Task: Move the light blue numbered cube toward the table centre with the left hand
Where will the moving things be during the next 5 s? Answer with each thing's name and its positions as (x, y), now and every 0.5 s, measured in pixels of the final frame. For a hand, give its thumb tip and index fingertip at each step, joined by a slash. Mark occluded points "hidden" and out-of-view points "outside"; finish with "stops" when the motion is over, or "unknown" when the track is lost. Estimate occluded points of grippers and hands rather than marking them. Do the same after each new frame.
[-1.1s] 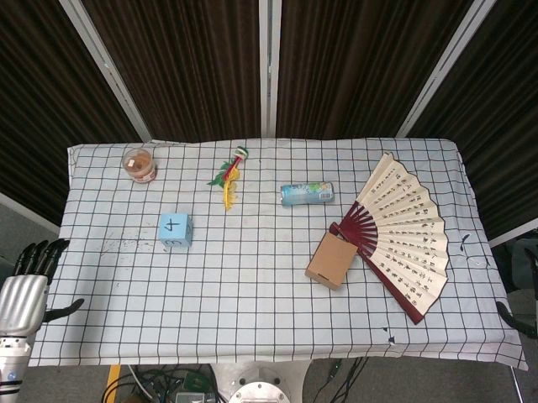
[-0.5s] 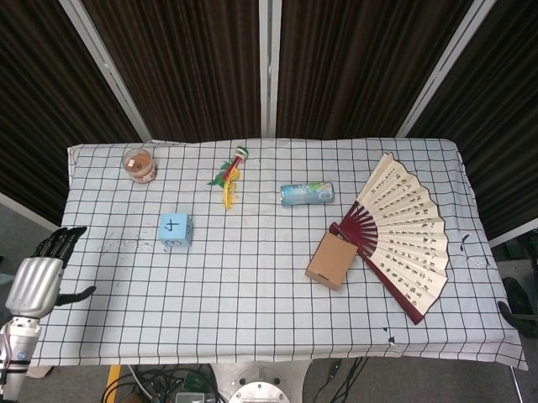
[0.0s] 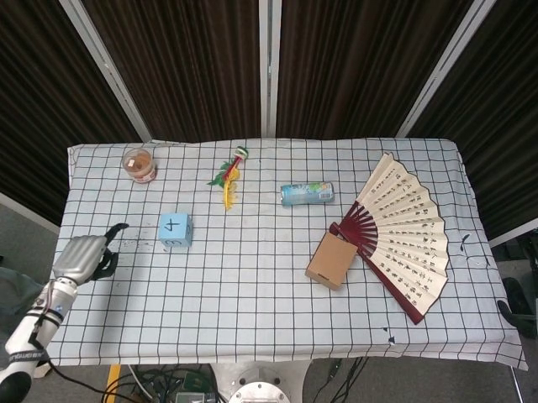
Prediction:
light blue numbered cube: (176, 230) (176, 230) (176, 230) (182, 231) (194, 234) (204, 242) (214, 254) (220, 250) (219, 255) stops
left robot hand: (116, 254)/(128, 225) (139, 238)/(153, 218) (143, 236)/(156, 221) (156, 233)/(167, 217) (173, 232)/(185, 217) (193, 238)/(207, 223) (207, 254)/(225, 242) (216, 254)/(233, 242) (216, 265)/(234, 255) (216, 273)/(234, 263) (177, 262)/(191, 239)

